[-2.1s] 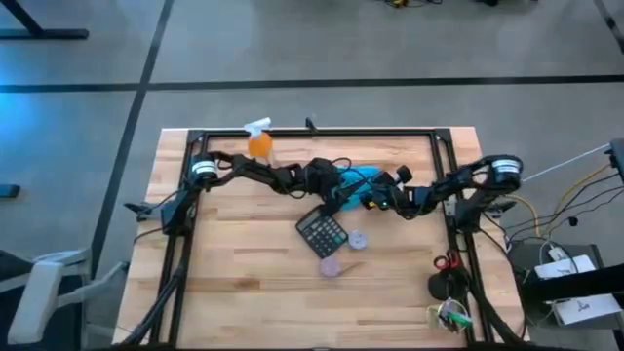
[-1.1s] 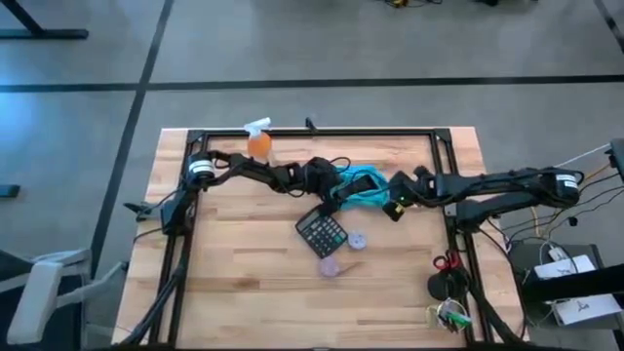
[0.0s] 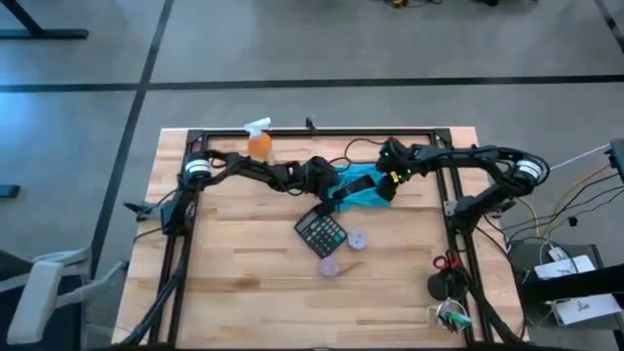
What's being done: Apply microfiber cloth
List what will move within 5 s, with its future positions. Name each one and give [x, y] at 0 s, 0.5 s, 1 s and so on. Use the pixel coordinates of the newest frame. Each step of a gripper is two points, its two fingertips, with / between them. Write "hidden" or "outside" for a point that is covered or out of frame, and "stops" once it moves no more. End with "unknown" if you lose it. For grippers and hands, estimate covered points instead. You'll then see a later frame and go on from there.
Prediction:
right gripper: [379, 177]/[377, 172] [373, 171]/[371, 165] [358, 181]/[357, 175] [356, 183]/[355, 177] [355, 187]/[354, 181] [354, 195]/[354, 189] [354, 203]/[355, 197] [354, 201]/[355, 196] stops

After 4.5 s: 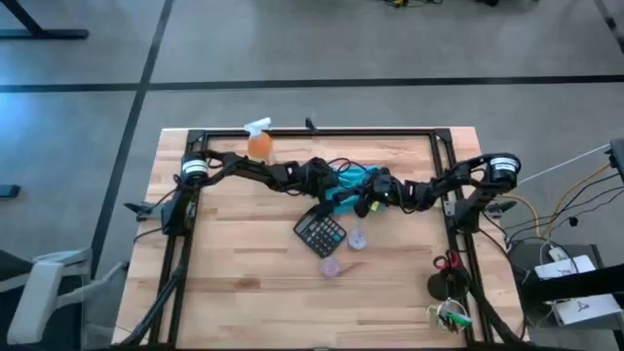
right gripper: [354, 193]/[354, 187] [353, 197]/[354, 191] [363, 197]/[363, 191] [370, 195]/[370, 189] [361, 195]/[361, 189] [359, 193]/[359, 187] [361, 190]/[361, 184] [363, 189]/[362, 183] stops

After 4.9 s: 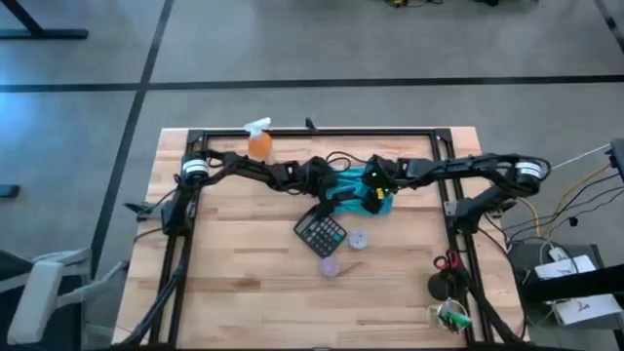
right gripper: [366, 185]/[365, 179] [359, 188]/[359, 182] [360, 194]/[361, 188] [368, 197]/[369, 191] [364, 197]/[365, 191] [353, 198]/[354, 192] [366, 196]/[367, 190] [373, 193]/[374, 188] [381, 192]/[381, 186] [381, 192]/[382, 186] [377, 200]/[379, 194]

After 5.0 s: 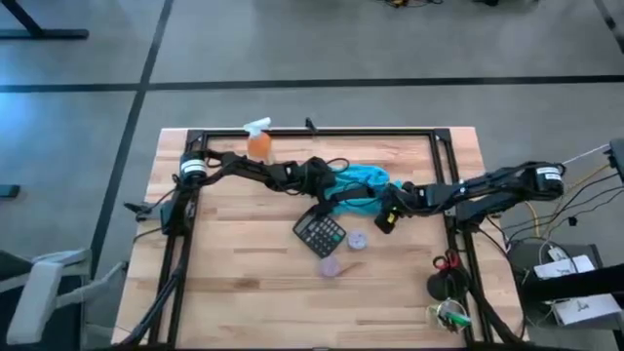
left gripper: [334, 200]/[332, 194] [334, 200]/[332, 194] [334, 200]/[332, 194] [334, 200]/[332, 194] [334, 200]/[332, 193] [332, 201]/[332, 187] [327, 199]/[329, 182] [320, 196]/[323, 176] [314, 193]/[318, 172] [315, 197]/[320, 177] [321, 200]/[325, 182]
right gripper: [377, 200]/[379, 194] [369, 200]/[371, 194] [361, 201]/[363, 196] [358, 207]/[361, 202] [366, 208]/[369, 203] [353, 210]/[356, 205] stops

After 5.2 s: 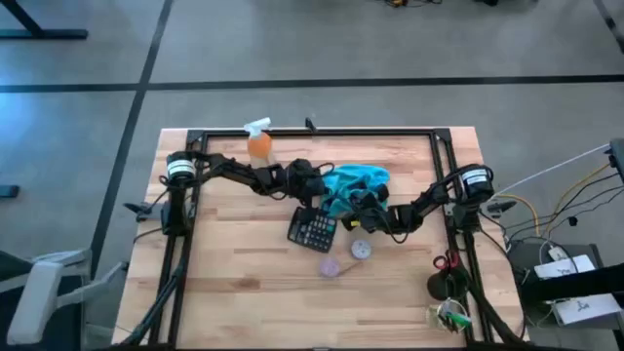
turquoise microfiber cloth: [354, 188] [349, 189] [344, 186] stops
black calculator: [313, 229] [313, 229] [309, 226] [294, 227] [280, 228] [265, 229] stops
left gripper: [323, 201]/[327, 184] [329, 205]/[331, 199] [321, 199]/[323, 193] [313, 197]/[316, 186] [305, 196]/[308, 179] [297, 194]/[301, 173] [297, 198]/[302, 177] [310, 199]/[314, 179] [325, 208]/[328, 189] [323, 201]/[324, 192] [323, 203]/[323, 197]
right gripper: [351, 206]/[354, 201] [344, 203]/[347, 198] [335, 194]/[338, 189] stops

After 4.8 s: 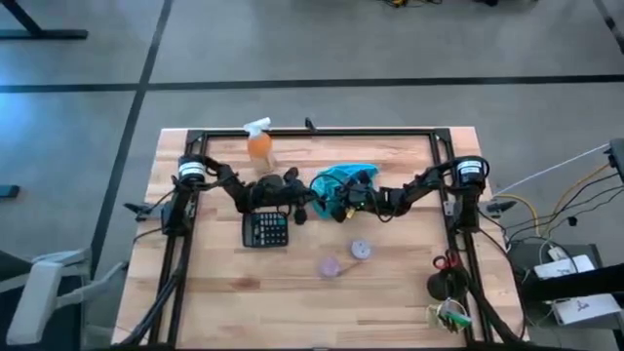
right gripper: [335, 194]/[338, 189] [335, 194]/[338, 189] [335, 194]/[338, 189] [335, 194]/[338, 189] [336, 194]/[339, 189] [336, 194]/[339, 189] [339, 193]/[342, 188] [339, 193]/[342, 188] [333, 198]/[336, 192] [325, 203]/[327, 198] [320, 206]/[321, 200]

